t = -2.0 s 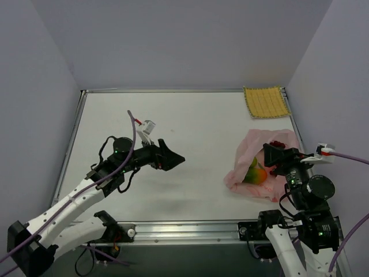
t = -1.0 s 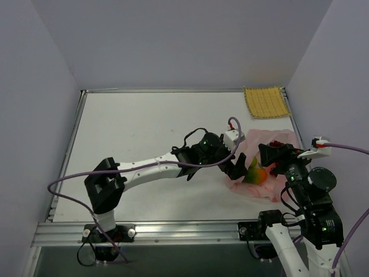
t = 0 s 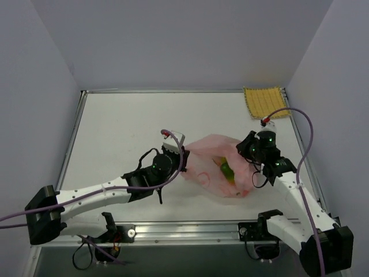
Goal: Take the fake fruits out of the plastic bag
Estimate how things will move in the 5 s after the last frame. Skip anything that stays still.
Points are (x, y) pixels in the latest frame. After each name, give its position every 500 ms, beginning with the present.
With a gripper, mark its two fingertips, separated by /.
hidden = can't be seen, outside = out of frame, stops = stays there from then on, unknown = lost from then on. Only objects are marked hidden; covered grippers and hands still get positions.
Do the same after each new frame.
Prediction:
orange and green mango: (228, 173) (218, 175) (218, 175) (216, 174) (215, 173) (211, 176) (207, 176) (199, 165) (202, 145) hidden hidden
yellow-green pear: (221, 162) (212, 160) (211, 158) (207, 159) (208, 160) (208, 161) (208, 160) (210, 160) stops
robot's left gripper: (191, 150)/(191, 150) (206, 167)/(206, 167) (193, 141)/(193, 141) (194, 153)/(194, 153) (190, 148)/(190, 148) (190, 145)/(190, 145) (187, 153)/(187, 153) (185, 155)/(185, 155) (182, 152)/(182, 152) (185, 155)/(185, 155) (186, 157)/(186, 157)
robot's right gripper: (237, 146)/(238, 146) (260, 133)/(260, 133) (210, 170)/(210, 170) (217, 162)/(218, 162) (205, 166)/(222, 164) (199, 182)/(217, 179) (202, 179)/(214, 178) (184, 185)/(194, 181) (211, 129)/(224, 129) (260, 99)/(269, 105) (256, 104)/(265, 109)

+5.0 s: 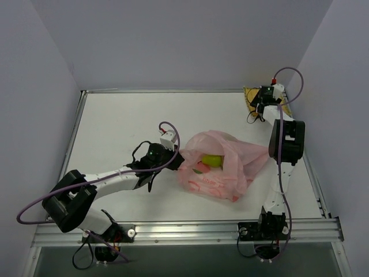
yellow-green pear: (212, 160) (212, 160) (212, 160) hidden (211, 160) (211, 160) (211, 160) (211, 160) (211, 159) (200, 159) (208, 144)
robot's right gripper: (256, 104)/(265, 109) (251, 89)/(265, 97) (187, 165)/(191, 164) (199, 160)/(214, 162) (206, 151)/(220, 155) (199, 166)/(216, 170) (206, 153)/(223, 159) (205, 153)/(222, 159) (208, 157)/(219, 161) (193, 165)/(206, 166) (231, 118)/(246, 124)

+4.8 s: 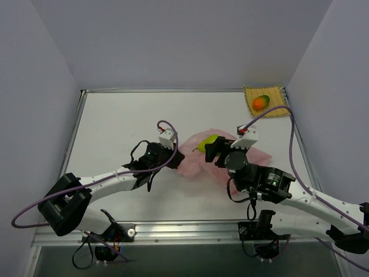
yellow-green pear: (208, 144) hidden hidden hidden hidden hidden (278, 106) stops
robot's left gripper: (185, 155)/(185, 155) (186, 155)/(186, 155) (193, 162)/(193, 162) (193, 163)/(193, 163) (193, 162)/(193, 162) (193, 162)/(193, 162) (192, 159)/(192, 159) (193, 159)/(193, 159) (191, 158)/(191, 158) (192, 159)/(192, 159) (196, 154)/(196, 154)
robot's right gripper: (207, 146)/(222, 148) (244, 111)/(258, 117) (282, 102)/(290, 112) (284, 102)/(291, 111) (278, 100)/(284, 109) (273, 100)/(282, 113) (237, 115)/(239, 117) (198, 147)/(200, 147) (209, 158)/(210, 158) (216, 144)/(230, 146) (212, 140)/(231, 141)

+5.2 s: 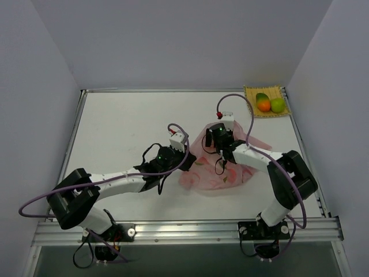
bumpy green round fruit: hidden hidden hidden (203, 145) (196, 122) hidden hidden hidden hidden (257, 95) (257, 95)
robot's right gripper: (212, 140)/(231, 141) (212, 139)/(226, 139) (203, 147)/(217, 145) (198, 151)/(210, 148) (203, 103)/(217, 102) (242, 86)/(255, 90) (254, 90)/(266, 94) (250, 87)/(262, 91) (245, 87)/(260, 92) (227, 87)/(243, 92) (227, 102)/(231, 102)

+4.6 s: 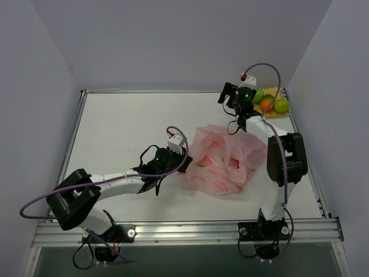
pink plastic bag: (222, 159) (222, 159) (223, 159) (223, 160) (226, 158) (227, 157) (229, 156) (229, 154) (228, 155) (224, 156) (222, 156)
dark red grape bunch: hidden hidden hidden hidden (242, 159) (240, 158) (237, 156) (228, 149) (217, 152) (206, 157) (217, 122)
robot's right gripper: (222, 93)/(238, 98) (225, 111)/(229, 110) (203, 162)/(207, 161) (228, 153)/(235, 153) (233, 144)/(247, 146) (230, 143)/(247, 145) (232, 147)/(248, 151) (229, 146)/(232, 147) (218, 153)/(220, 153) (207, 153)/(208, 153) (216, 109)/(218, 108)

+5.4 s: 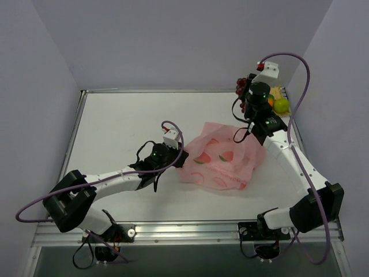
dark red grape bunch: (246, 92) (263, 93) (262, 100) (258, 107) (259, 112) (260, 116) (260, 116) (261, 115) (267, 89) (261, 100) (259, 107)
robot's right gripper: (248, 84)/(250, 85) (267, 86)/(269, 87) (267, 90)/(269, 90) (259, 97)/(262, 98) (262, 91)/(264, 92) (264, 102)/(278, 110) (260, 106)/(266, 109) (265, 103)/(265, 104) (276, 77)/(276, 77) (266, 90)/(267, 91) (261, 89)/(270, 99)

